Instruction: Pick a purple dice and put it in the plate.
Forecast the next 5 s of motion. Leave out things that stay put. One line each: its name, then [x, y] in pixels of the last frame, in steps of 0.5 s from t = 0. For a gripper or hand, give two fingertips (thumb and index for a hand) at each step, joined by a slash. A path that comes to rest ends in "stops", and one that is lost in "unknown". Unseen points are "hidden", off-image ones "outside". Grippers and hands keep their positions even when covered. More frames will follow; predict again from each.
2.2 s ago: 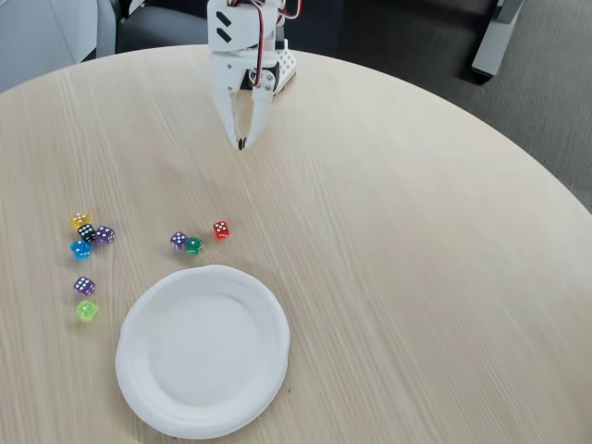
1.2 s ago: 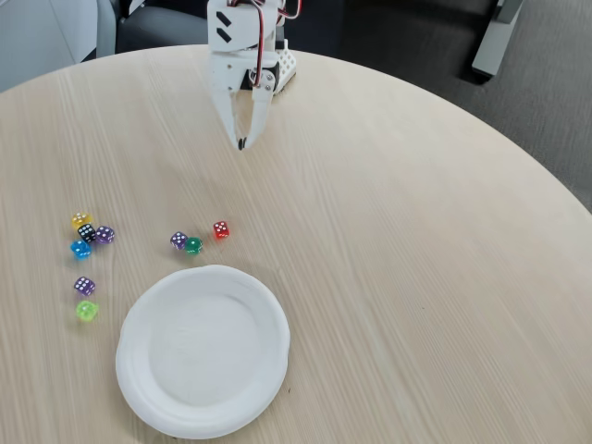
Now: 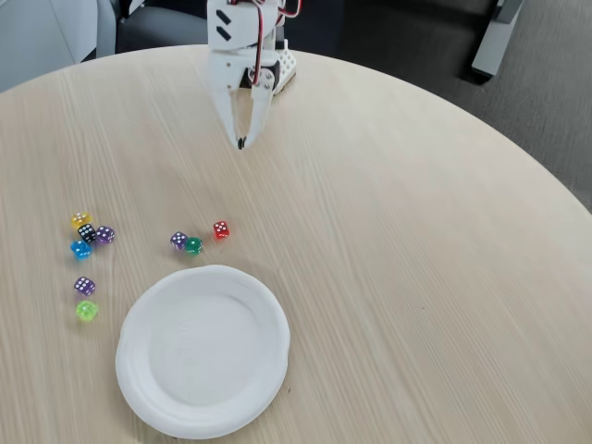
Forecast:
human hand: outside outside outside outside outside [569, 419]/[534, 398] [556, 409]/[521, 379] [545, 395]/[510, 364] [536, 377]/[500, 352] [528, 363]/[491, 343] [521, 364]/[484, 348]
gripper: [250, 145]/[250, 145] [245, 173]/[245, 173] [240, 224]/[240, 224] [262, 247]/[262, 247] [307, 246]/[307, 246] [146, 223]/[146, 223] [129, 224]/[129, 223] [137, 226]/[137, 224] [129, 236]/[128, 233] [109, 252]/[107, 247] [119, 255]/[114, 244]

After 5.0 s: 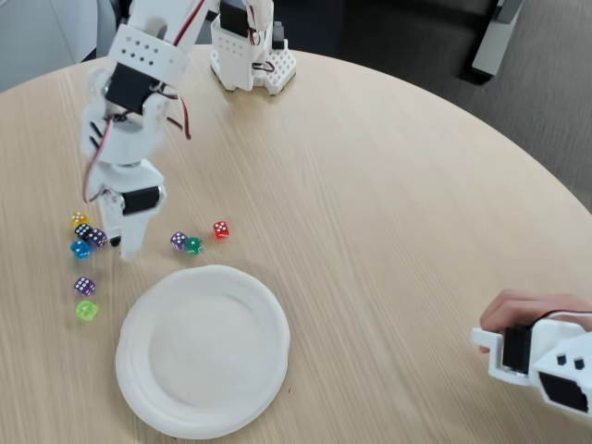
purple die: [96, 238] [88, 237] [84, 234] [81, 229] [79, 224] hidden hidden [215, 247] [257, 250] [225, 250] [191, 256]
yellow die: [80, 221] [76, 219] [71, 217] [67, 216] [63, 214] stops
black die: [83, 232] [73, 231] [67, 230] [65, 230] stops
human hand: [521, 364]/[484, 348] [529, 357]/[506, 329] [535, 354]/[521, 320] [540, 354]/[532, 319] [545, 353]/[542, 318] [554, 384]/[541, 360] [564, 435]/[532, 430] outside outside [512, 427]/[470, 428] [511, 402]/[471, 405]
gripper: [119, 255]/[114, 244] [117, 256]/[116, 242] [85, 238]/[89, 225] [76, 232]/[82, 218] [73, 228]/[75, 223] [55, 220]/[57, 216] [75, 217]/[76, 214] [226, 252]/[222, 250] [260, 260]/[256, 257] [230, 260]/[225, 257] [191, 261]/[187, 258]

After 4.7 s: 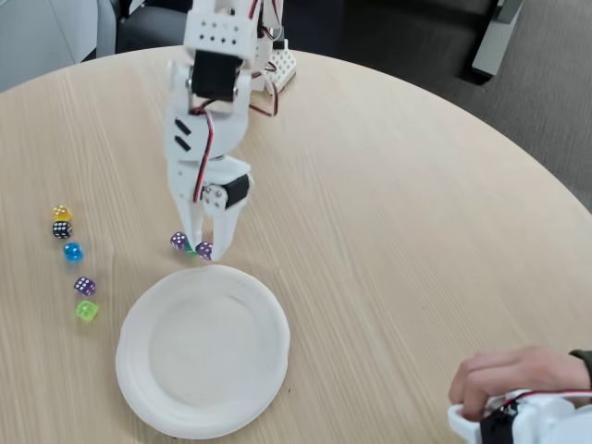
purple die: [205, 250] [182, 260] [173, 276] [165, 288] [172, 306] [177, 322] [180, 327] stops
human hand: [511, 416]/[471, 418] [511, 393]/[472, 396] [505, 376]/[465, 373] [499, 372]/[456, 372] [496, 380]/[457, 384] [517, 417]/[480, 420] outside outside outside outside outside
gripper: [211, 260]/[206, 256] [188, 268]/[184, 265] [177, 283]/[173, 281] [169, 289]/[161, 287] [167, 290]/[152, 286] [168, 287]/[168, 287] [201, 234]/[201, 234] [238, 190]/[238, 190] [242, 178]/[242, 178] [246, 158]/[246, 158] [248, 149]/[241, 148]

